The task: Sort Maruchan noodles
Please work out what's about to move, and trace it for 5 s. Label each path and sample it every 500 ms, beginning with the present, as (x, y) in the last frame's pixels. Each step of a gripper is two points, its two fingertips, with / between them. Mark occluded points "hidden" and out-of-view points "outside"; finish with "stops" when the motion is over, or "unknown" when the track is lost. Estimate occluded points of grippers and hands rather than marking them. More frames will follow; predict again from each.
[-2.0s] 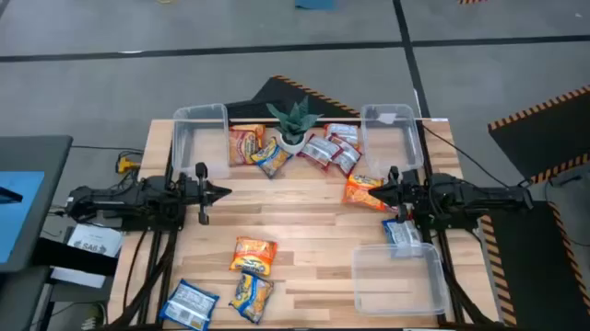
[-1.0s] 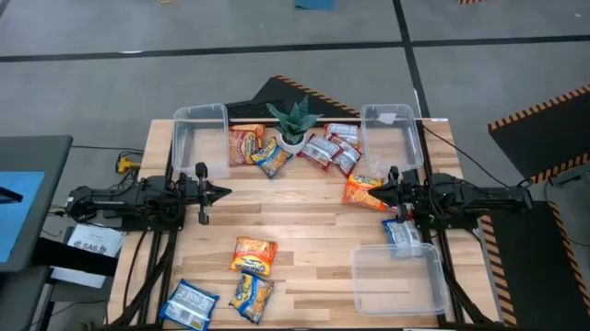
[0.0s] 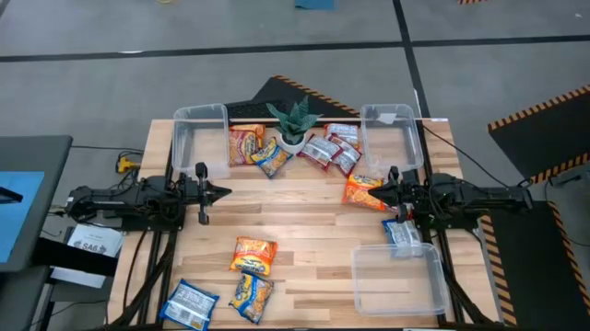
robot's right gripper: (369, 193)/(369, 191) (369, 193)/(369, 191) (369, 193)/(369, 191) (369, 193)/(369, 191) (369, 193)/(369, 191) (369, 193)/(369, 191) (369, 193)/(369, 191) (369, 193)/(369, 191) (379, 173)/(379, 171) (363, 188)/(363, 185) (357, 200)/(360, 192)

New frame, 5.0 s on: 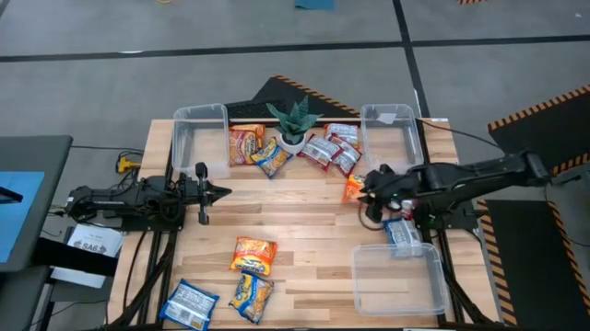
orange noodle packet: (365, 192) (365, 192) (364, 190) (353, 200) (354, 173) (390, 125) (389, 131) (380, 146) stops
orange noodle packet: (254, 256) (254, 256) (254, 256) (254, 256) (254, 256) (254, 256) (254, 256) (254, 256) (254, 256) (254, 256) (263, 238)
robot's right gripper: (357, 200)/(360, 192) (356, 202)/(359, 194) (357, 203)/(358, 196) (346, 208)/(346, 207) (361, 161)/(361, 160) (396, 126)/(396, 125) (394, 127)/(400, 124) (340, 168)/(343, 159) (295, 254)/(291, 241) (258, 264)/(257, 262) (252, 261)/(252, 261)

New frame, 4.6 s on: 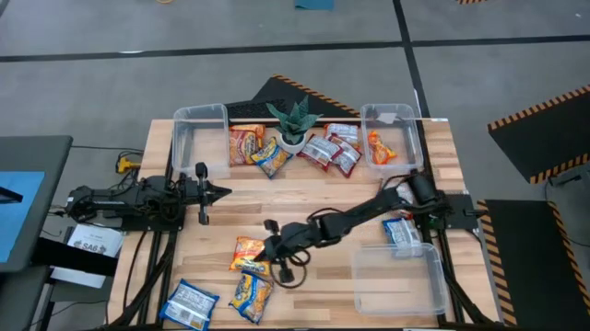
orange noodle packet: (254, 256) (265, 234) (277, 211) (318, 202) (331, 201) (331, 202) (330, 203) (330, 202) (330, 201) (354, 158) (387, 127)
robot's right gripper: (254, 260)/(254, 260) (254, 257)/(254, 257) (289, 215)/(289, 215) (330, 207)/(330, 207) (334, 204)/(335, 202) (334, 211)/(340, 200) (332, 210)/(340, 196) (334, 208)/(337, 202) (335, 203)/(335, 203) (356, 166)/(356, 166) (398, 128)/(398, 127)

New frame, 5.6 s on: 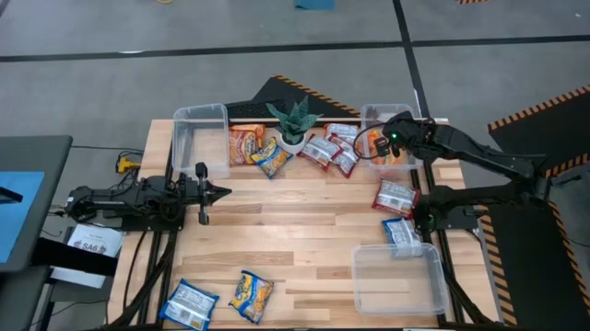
robot's left gripper: (232, 192)/(232, 192) (232, 192)/(232, 192) (232, 192)/(232, 192) (232, 192)/(232, 192) (230, 190)/(230, 190) (225, 180)/(225, 180) (250, 163)/(250, 163) (255, 141)/(255, 141) (251, 130)/(251, 130) stops
robot's right gripper: (391, 133)/(399, 130) (359, 156)/(369, 147) (337, 191)/(342, 178) (330, 179)/(337, 167) (319, 187)/(323, 173) (317, 185)/(321, 171) (317, 179)/(322, 166) stops

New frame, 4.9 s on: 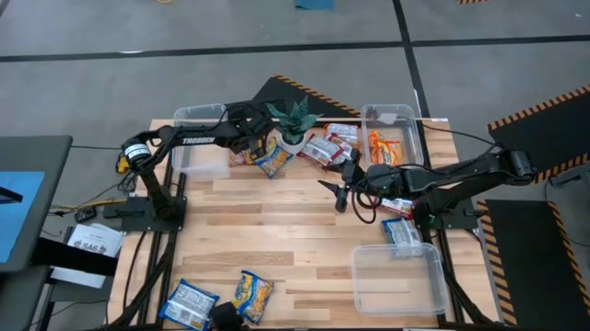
orange noodle packet: hidden hidden hidden hidden (247, 138) (247, 138) (248, 140) (249, 144) (253, 158) (263, 180) (283, 220)
dark red noodle packet: (242, 147) (242, 147) (243, 150) (246, 168) (247, 179) (247, 179) (247, 178) (247, 178) (246, 181) (243, 201) (238, 230)
blue noodle packet: (271, 157) (271, 157) (271, 157) (277, 166) (281, 172) (281, 172) (281, 172) (281, 172) (285, 175) (299, 182) (306, 188)
robot's left gripper: (251, 130)/(251, 130) (251, 129)/(251, 129) (250, 132)/(250, 132) (256, 157)/(256, 157) (261, 158)/(261, 158) (251, 132)/(251, 132) (255, 134)/(255, 134) (250, 135)/(250, 135) (254, 153)/(254, 153) (261, 183)/(261, 183) (277, 224)/(277, 224)

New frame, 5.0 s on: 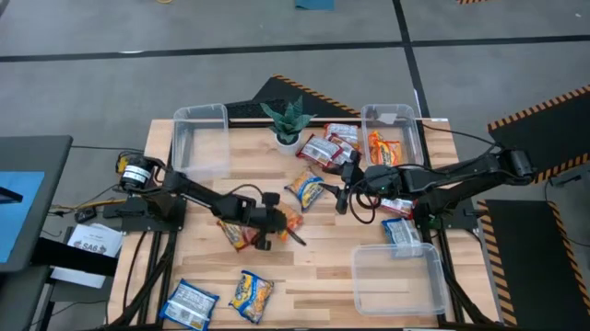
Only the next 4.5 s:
orange noodle packet: (283, 220) (275, 213) (272, 213) (271, 211) (275, 211) (301, 195) (359, 143) (379, 126) (378, 135) (379, 135)
robot's left gripper: (277, 224)/(277, 224) (276, 215)/(276, 215) (264, 197)/(264, 197) (265, 195)/(265, 195) (265, 190)/(265, 190) (265, 190)/(265, 190) (266, 189)/(266, 189) (265, 187)/(265, 187) (266, 189)/(266, 189) (244, 217)/(242, 230)
robot's right gripper: (318, 184)/(322, 171) (308, 215)/(307, 201) (290, 230)/(287, 217) (286, 231)/(283, 218) (288, 216)/(288, 216) (315, 186)/(316, 186) (381, 137)/(381, 136) (388, 129)/(392, 128) (376, 133)/(391, 129) (372, 135)/(387, 130)

